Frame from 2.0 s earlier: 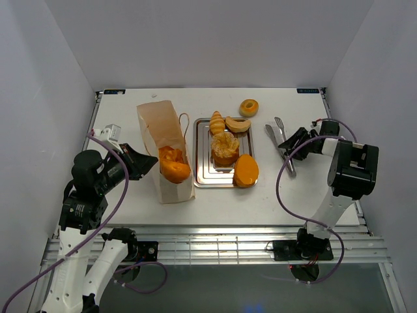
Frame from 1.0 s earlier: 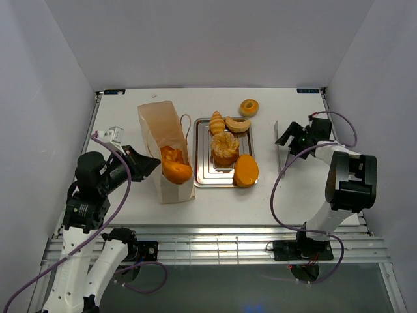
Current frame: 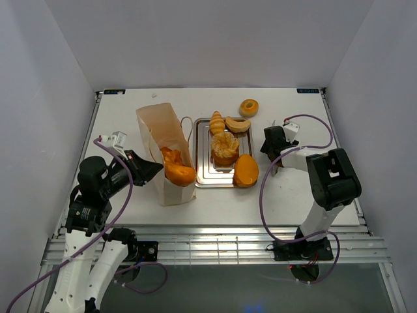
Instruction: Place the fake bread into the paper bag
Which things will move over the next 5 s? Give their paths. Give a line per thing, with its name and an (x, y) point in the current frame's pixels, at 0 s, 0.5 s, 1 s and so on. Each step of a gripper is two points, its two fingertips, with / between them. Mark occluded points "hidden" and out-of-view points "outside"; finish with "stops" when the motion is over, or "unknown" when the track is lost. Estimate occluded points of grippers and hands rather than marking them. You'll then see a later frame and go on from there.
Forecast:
metal tongs: (275, 147) (274, 149) (276, 148) (284, 137) (280, 126) (276, 118) (273, 119) (271, 120) (269, 121) (264, 110) (245, 82)
ring-shaped bagel: (249, 108) (249, 108) (249, 108) (249, 108) (249, 108) (249, 108) (249, 108) (249, 108) (249, 108) (243, 93) (213, 56)
robot's left gripper: (162, 164)/(163, 164) (161, 164)/(162, 164) (161, 165)/(162, 165) (161, 165)/(162, 165) (161, 164)/(161, 164) (159, 161)/(160, 161) (158, 161)/(159, 161) (158, 161)/(159, 161) (158, 161)/(159, 160) (155, 160)/(156, 159) (148, 158)/(149, 158)
robot's right gripper: (269, 148)/(284, 155) (274, 151)/(279, 154) (275, 149)/(278, 151) (281, 137)/(286, 141) (280, 127)/(284, 131) (275, 122)/(279, 126) (271, 120)/(275, 125) (270, 121)/(273, 126) (267, 123)/(270, 128) (269, 117)/(272, 120) (247, 88)/(249, 89)

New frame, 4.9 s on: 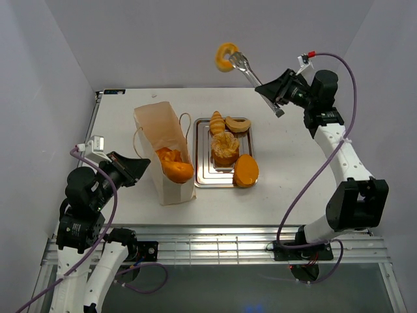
metal tongs: (256, 83) (218, 97) (203, 113) (204, 116) (260, 98) (268, 133) (264, 140) (261, 145) (259, 144) (256, 142) (253, 139)
ring-shaped bagel: (227, 57) (177, 76) (161, 107) (172, 146) stops
robot's right gripper: (256, 89)/(258, 90) (214, 105)/(216, 104) (207, 124)/(210, 123) (207, 125)/(211, 124) (260, 99)/(264, 100) (268, 136)/(271, 141) (263, 145)/(265, 150) (262, 144)/(263, 152) (258, 141)/(259, 149) (254, 139)/(255, 149) (252, 138)/(252, 144)

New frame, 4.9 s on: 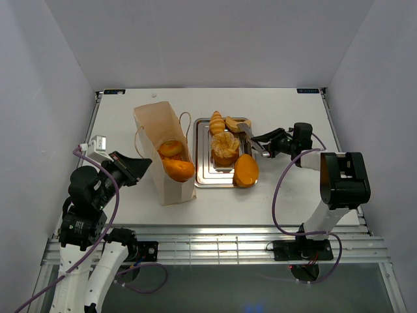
metal tongs: (253, 140) (252, 137) (259, 95) (215, 120) (203, 140) (202, 137) (202, 127) (206, 118) (253, 101) (263, 132) (260, 149)
pale crescent roll: (238, 125) (235, 122) (235, 63) (169, 96) (157, 124) (160, 133) (161, 140) (160, 145) stops
robot's right gripper: (252, 138)/(253, 146) (251, 137)/(251, 142) (259, 101)/(260, 104) (216, 130)/(218, 130) (206, 147)/(210, 146) (204, 145)/(209, 145) (207, 126)/(212, 128) (205, 126)/(209, 127) (277, 89)/(281, 93) (267, 139)/(272, 144) (257, 154)/(263, 158)

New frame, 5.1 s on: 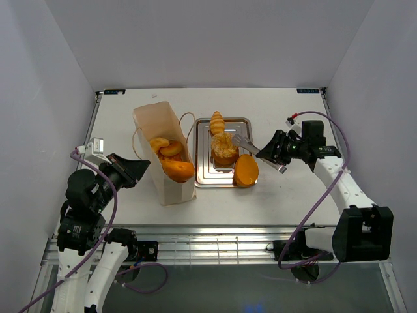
metal tongs: (258, 153) (253, 157) (253, 158) (255, 149) (260, 111) (244, 88) (212, 109) (209, 121) stops
round crumb-topped bun: (225, 149) (225, 149) (225, 148) (227, 139) (224, 100) (192, 73) (153, 105) (157, 120) (160, 123) stops
robot's right gripper: (256, 155)/(262, 159) (251, 160)/(258, 163) (252, 161)/(259, 163) (252, 157)/(256, 159) (261, 114)/(264, 116) (245, 91)/(246, 92) (219, 115)/(219, 115) (214, 126)/(215, 126) (212, 127)/(213, 128) stops

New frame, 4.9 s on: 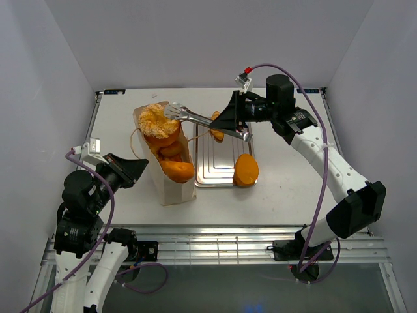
metal tongs: (207, 122) (206, 102) (206, 82) (235, 106) (262, 130) (252, 135) (248, 134) (244, 133) (239, 133) (241, 130) (245, 127)
round crumb-topped bun: (160, 125) (164, 134) (167, 143) stops
robot's right gripper: (209, 126)/(212, 128) (208, 125)/(211, 127) (211, 88)/(213, 89) (263, 85)/(265, 89) (260, 132)/(265, 135) (251, 139)/(256, 144) (247, 136)/(251, 141) (241, 134)/(246, 139) (239, 135)/(243, 137) (238, 135)/(242, 138) (244, 127)/(246, 129)

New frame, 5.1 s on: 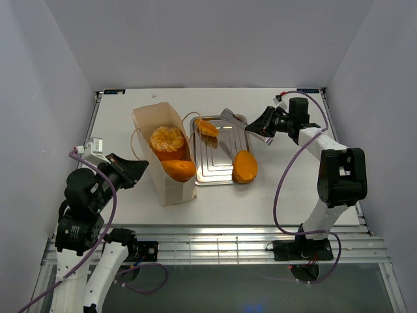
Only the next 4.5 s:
metal tongs: (246, 127) (243, 132) (239, 136) (237, 137) (237, 141) (237, 143) (234, 143) (230, 141) (227, 139) (229, 135)
striped croissant: (207, 128) (203, 131) (204, 133) (207, 133) (207, 134) (207, 133) (206, 133) (202, 134) (199, 134) (199, 130)
robot's right gripper: (245, 129)/(247, 130) (245, 137)/(248, 139) (239, 137)/(243, 140) (238, 139)/(242, 143) (238, 140)/(243, 144) (237, 145)/(242, 149) (234, 143)/(238, 148) (231, 140)/(235, 145) (229, 140)/(232, 143) (233, 130)/(235, 133)

